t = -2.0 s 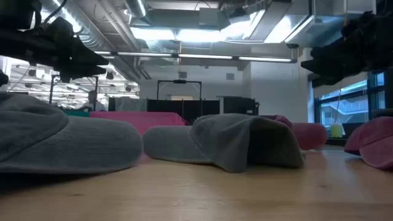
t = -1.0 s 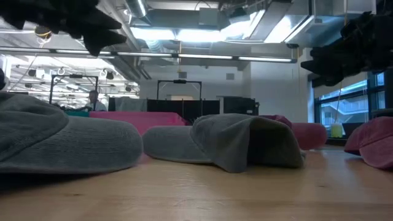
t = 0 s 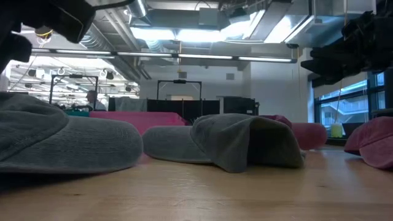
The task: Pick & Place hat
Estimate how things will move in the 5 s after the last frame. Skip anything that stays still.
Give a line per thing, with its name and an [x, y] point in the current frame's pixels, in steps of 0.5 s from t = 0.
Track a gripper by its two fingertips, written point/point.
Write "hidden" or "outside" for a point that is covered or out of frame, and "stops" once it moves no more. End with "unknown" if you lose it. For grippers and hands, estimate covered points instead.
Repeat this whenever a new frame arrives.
gray baseball cap: [56, 135] [56, 135] [54, 128] [86, 58] [149, 43] [166, 39] [166, 38] [176, 41] [179, 38] [180, 33] [180, 31]
robot's left gripper: outside outside outside [87, 33]/[87, 33] [158, 17]/[158, 17] [177, 13]/[177, 13] [181, 10]/[181, 10] [182, 9]/[179, 10] outside outside outside
robot's right gripper: [311, 56]/[302, 65] [311, 56]/[302, 65] [311, 56]/[302, 65] [308, 54]/[300, 66] [288, 38]/[282, 59] [236, 19]/[231, 43] [204, 11]/[200, 34] [204, 19]/[204, 21] [205, 24]/[205, 25] [232, 7]/[231, 8] [222, 11]/[221, 11]

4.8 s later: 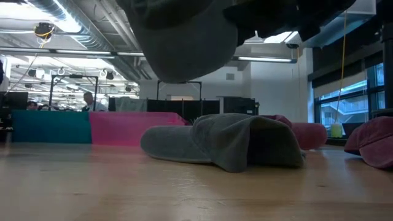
gray baseball cap: [181, 31] [180, 31] [179, 31] [178, 32] [160, 41] [138, 56] [111, 63] [88, 70] [87, 81] [92, 91] [96, 101]
robot's left gripper: outside outside outside outside outside [133, 25]/[133, 25] [126, 32]/[125, 32] [90, 45]/[89, 45] [97, 64]/[96, 64] [104, 77]/[103, 77] [114, 88]/[113, 89]
robot's right gripper: [224, 13]/[223, 14] [222, 11]/[221, 12] [222, 14]/[221, 15] [222, 15]/[221, 16] [225, 33]/[216, 41] [241, 81]/[237, 83] [243, 90]/[239, 91] [237, 84]/[234, 85] stops

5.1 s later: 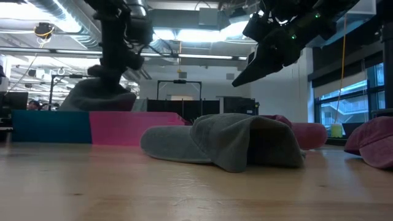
gray baseball cap: [97, 103] [96, 110] [96, 113] [97, 115] stops
maroon baseball cap: [286, 133] [286, 133] [286, 133] [286, 133] [286, 133] [286, 133] [286, 133] [286, 133] [288, 132] [286, 126] [266, 97]
robot's left gripper: [115, 92]/[114, 93] [107, 103]/[106, 104] [105, 100]/[102, 103] [100, 84]/[98, 88] [153, 49]/[154, 45] [175, 43]/[176, 36] [176, 42]/[176, 34] [176, 41]/[176, 34] [176, 41]/[176, 34] [176, 41]/[176, 34] [175, 43]/[178, 37]
robot's right gripper: [236, 83]/[233, 85] [236, 83]/[234, 85] [237, 84]/[234, 86] [240, 87]/[237, 89] [245, 92]/[243, 95] [250, 100]/[251, 102] [260, 111]/[270, 112] [263, 115]/[269, 113] [263, 126]/[269, 124] [266, 126]/[267, 125] [254, 87]/[254, 87]

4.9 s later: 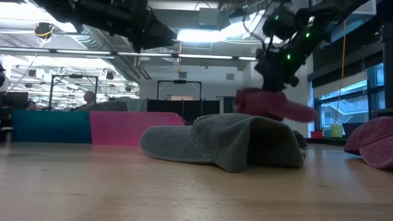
maroon baseball cap: [272, 106] [244, 61] [230, 48] [222, 48] [217, 50] [206, 59] [184, 71] [167, 67] [150, 66] [142, 83] [147, 104]
robot's left gripper: [175, 43]/[177, 37] [190, 44]/[196, 37] [194, 39]/[199, 30] [192, 41]/[198, 33] [195, 37]/[197, 34] [197, 34]/[197, 34] [206, 31]/[206, 31] [191, 26]/[191, 25] [165, 30]/[165, 30] [158, 54]/[158, 54] [161, 91]/[160, 91]
robot's right gripper: [258, 99]/[258, 99] [237, 43]/[237, 43] [228, 37]/[228, 37] [218, 39]/[218, 39] [214, 37]/[214, 37] [213, 43]/[214, 43] [239, 73]/[243, 71] [251, 81]/[253, 81] [251, 81]/[253, 81] [251, 82]/[254, 82] [256, 96]/[258, 95]

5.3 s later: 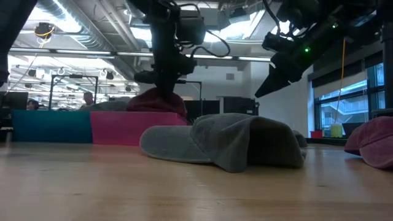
maroon baseball cap: [154, 112] [158, 113] [158, 116] [158, 123] [158, 126] stops
robot's left gripper: [168, 100]/[168, 100] [173, 99]/[172, 99] [172, 96]/[170, 98] [174, 82]/[172, 85] [187, 61]/[190, 60] [192, 55]/[193, 52] stops
robot's right gripper: [256, 96]/[259, 95] [256, 96]/[259, 94] [256, 96]/[259, 95] [257, 97]/[260, 96] [258, 98]/[260, 97] [255, 95]/[258, 95] [258, 93]/[258, 98] [269, 100]/[267, 106] [297, 99]/[291, 107] [377, 87]/[381, 93] outside

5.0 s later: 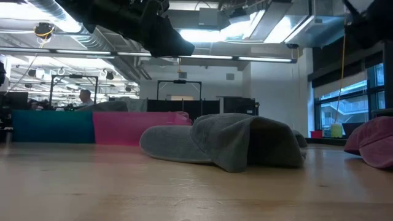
maroon baseball cap: [379, 143] [379, 143] [379, 143] [378, 142] [359, 134] [328, 121] [280, 98] [252, 79] [229, 72] [206, 70] [182, 69]
gray baseball cap: [226, 142] [226, 142] [226, 142] [226, 142] [218, 142] [206, 142] [202, 142] stops
robot's left gripper: [192, 53]/[194, 49] [192, 53]/[194, 49] [192, 53]/[194, 49] [192, 53]/[194, 49] [192, 53]/[194, 49] [194, 49]/[196, 42] [217, 29]/[220, 21] [234, 32]/[237, 26] [236, 34]/[239, 29] [237, 33]/[237, 33] [208, 24]/[208, 24]
robot's right gripper: outside outside outside outside outside [329, 108]/[329, 108] [276, 59]/[276, 59] [256, 46]/[257, 46] [240, 40]/[240, 40] [239, 42]/[240, 41] [269, 48]/[273, 44]

